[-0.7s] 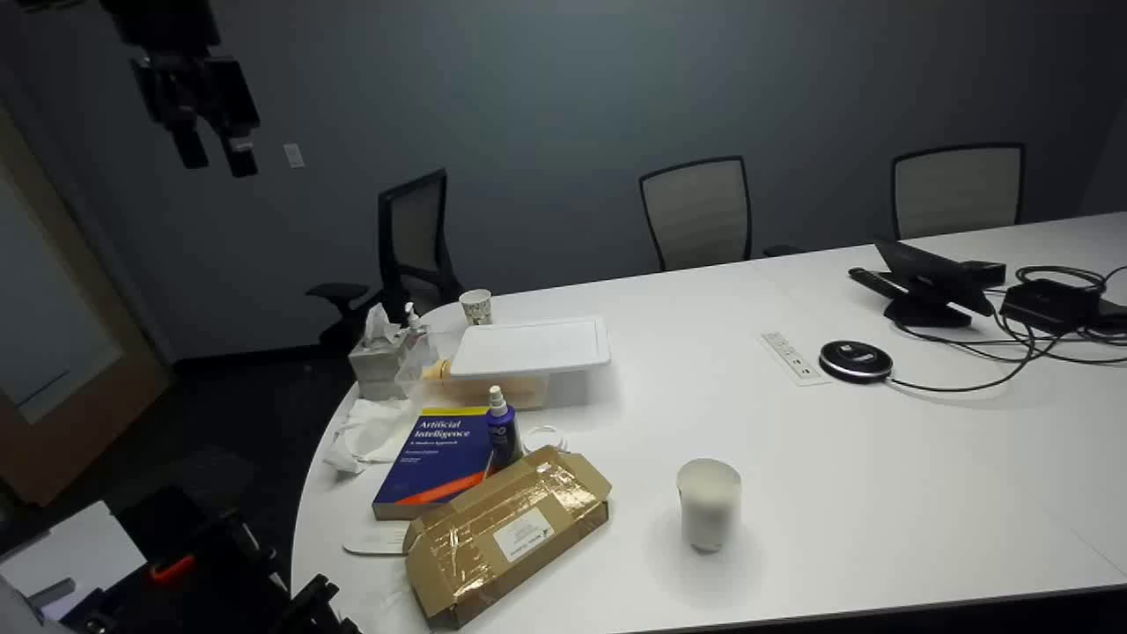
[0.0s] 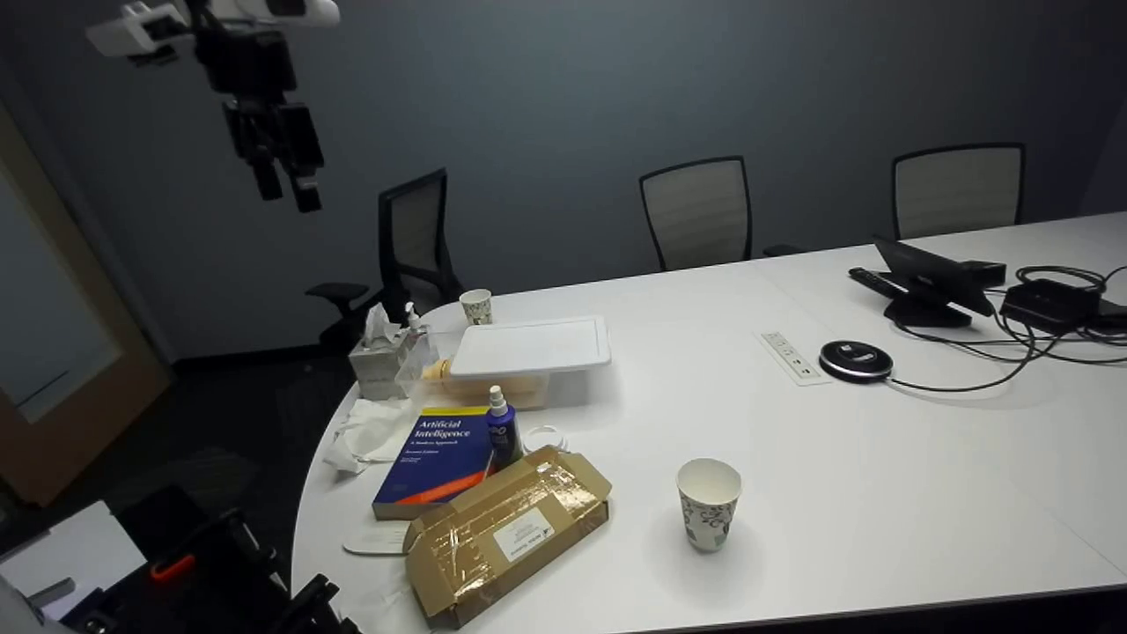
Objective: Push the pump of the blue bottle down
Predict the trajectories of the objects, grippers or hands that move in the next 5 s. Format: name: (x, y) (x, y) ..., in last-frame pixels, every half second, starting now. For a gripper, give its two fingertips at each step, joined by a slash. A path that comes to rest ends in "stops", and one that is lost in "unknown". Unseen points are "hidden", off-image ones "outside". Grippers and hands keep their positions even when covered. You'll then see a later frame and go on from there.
black robot gripper: (271, 197)/(310, 210) (343, 263)/(379, 277) (416, 329)/(447, 343) (445, 347)/(463, 364) (471, 356)/(478, 374) (490, 372)/(493, 379) (494, 380)/(495, 387) (494, 383)/(496, 390) (491, 385)/(493, 392) (481, 390)/(483, 397) (479, 392)/(481, 400)

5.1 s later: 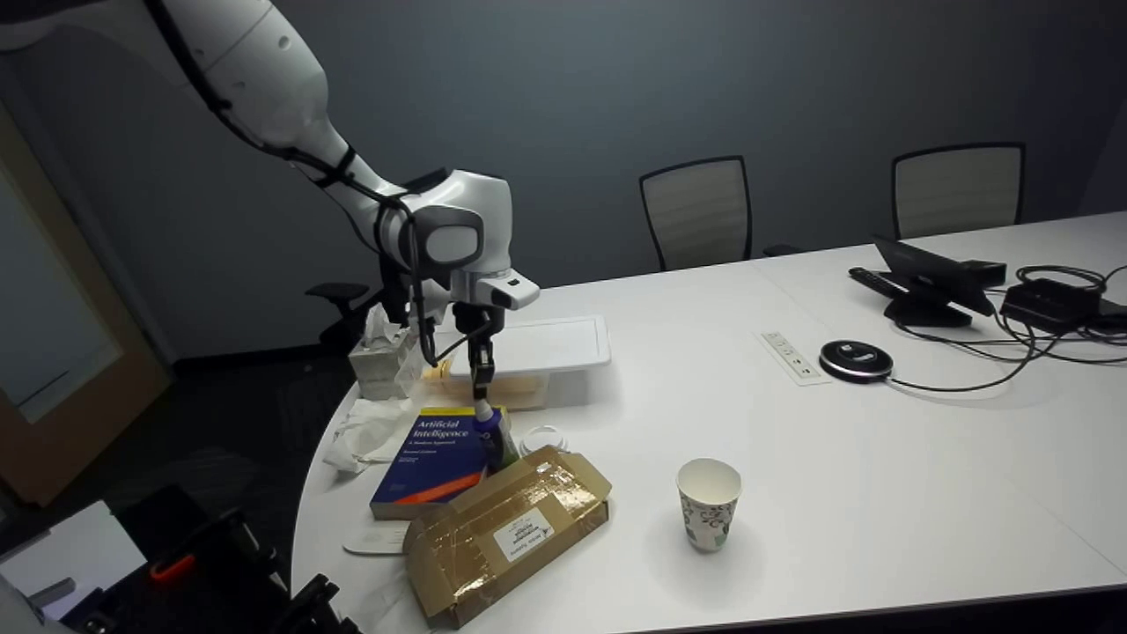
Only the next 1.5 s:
black robot gripper: (479, 393)/(481, 400) (496, 387)/(496, 394) (507, 368)/(507, 375) (508, 334)/(509, 341)

